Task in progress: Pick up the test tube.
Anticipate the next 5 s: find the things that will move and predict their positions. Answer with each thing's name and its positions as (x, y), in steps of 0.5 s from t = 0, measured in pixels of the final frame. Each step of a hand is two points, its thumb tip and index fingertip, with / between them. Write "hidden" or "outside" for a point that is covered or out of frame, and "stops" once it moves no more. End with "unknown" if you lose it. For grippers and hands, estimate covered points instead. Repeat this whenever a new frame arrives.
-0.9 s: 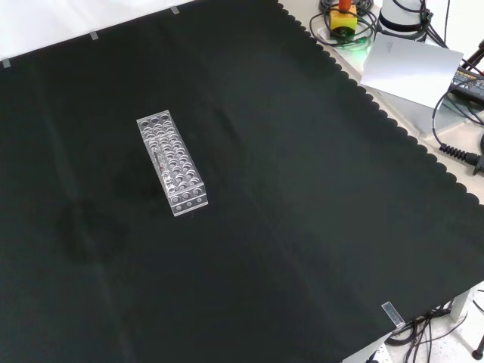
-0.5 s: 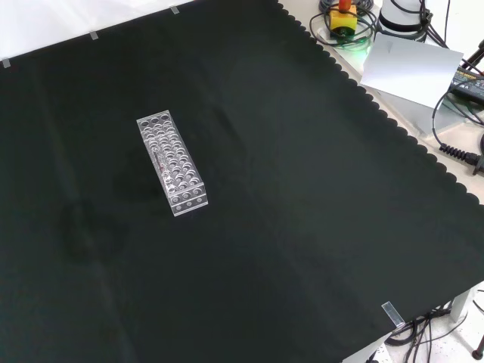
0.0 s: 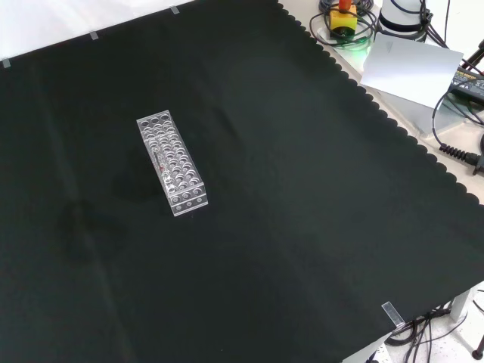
white five-fingered robot hand: outside outside outside (213, 44)/(151, 36) (204, 74)/(143, 69) (194, 105)/(134, 106) (193, 125)/(139, 131) (191, 142)/(144, 150) (184, 146)/(148, 147) (178, 150)/(152, 146) (177, 154)/(154, 153)

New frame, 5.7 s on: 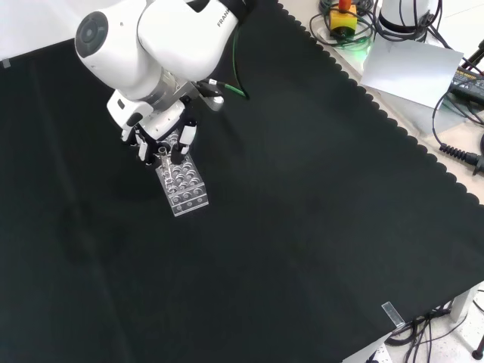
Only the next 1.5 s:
clear glass test tube: (167, 171) (163, 161) (159, 151) (154, 141)
white five-fingered robot hand: (176, 160)/(156, 163) (170, 150)/(151, 150) (163, 139)/(147, 138) (157, 129)/(142, 126)

